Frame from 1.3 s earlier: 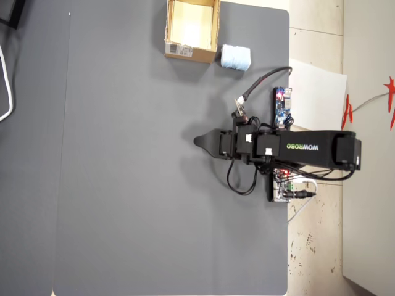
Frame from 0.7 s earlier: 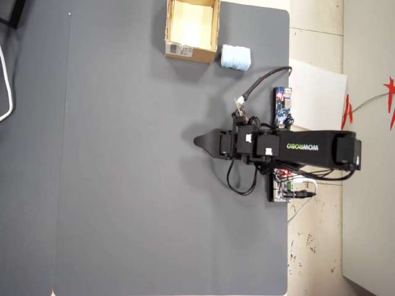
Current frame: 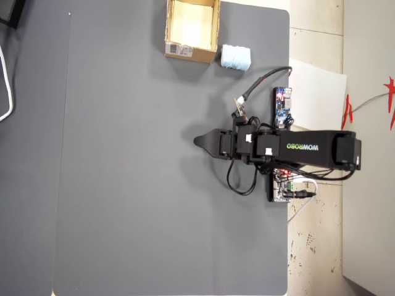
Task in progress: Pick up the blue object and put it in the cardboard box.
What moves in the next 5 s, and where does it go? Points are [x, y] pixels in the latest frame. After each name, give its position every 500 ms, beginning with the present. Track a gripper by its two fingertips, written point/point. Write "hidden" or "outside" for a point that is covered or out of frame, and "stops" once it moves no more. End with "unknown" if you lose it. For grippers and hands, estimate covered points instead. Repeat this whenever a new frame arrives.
light blue twine spool: [236, 57] [236, 57] [236, 57] [236, 57] [236, 57] [236, 56] [236, 54] [236, 52] [237, 52] [230, 28] [218, 12]
black robot gripper: [194, 141]/[199, 142] [194, 140]/[198, 141] [194, 134]/[199, 136] [197, 120]/[206, 131] [200, 73]/[205, 97] [213, 59]/[216, 84] [225, 44]/[227, 71] [235, 33]/[236, 61] [236, 39]/[236, 59] [230, 17]/[230, 39] [217, 2]/[217, 26]

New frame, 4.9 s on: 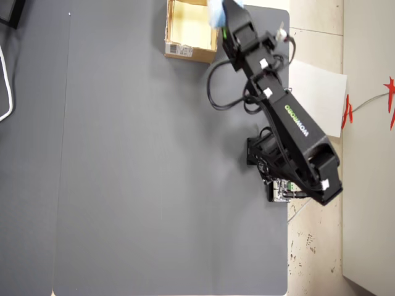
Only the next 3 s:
light blue twine spool: [225, 9] [198, 20] [194, 24] [200, 25] stops
black robot gripper: [225, 0]/[224, 23] [200, 6]/[202, 32] [193, 14]/[196, 38] [183, 57]/[189, 75] [188, 122]/[194, 126] [192, 137]/[196, 138] [194, 140]/[198, 141]

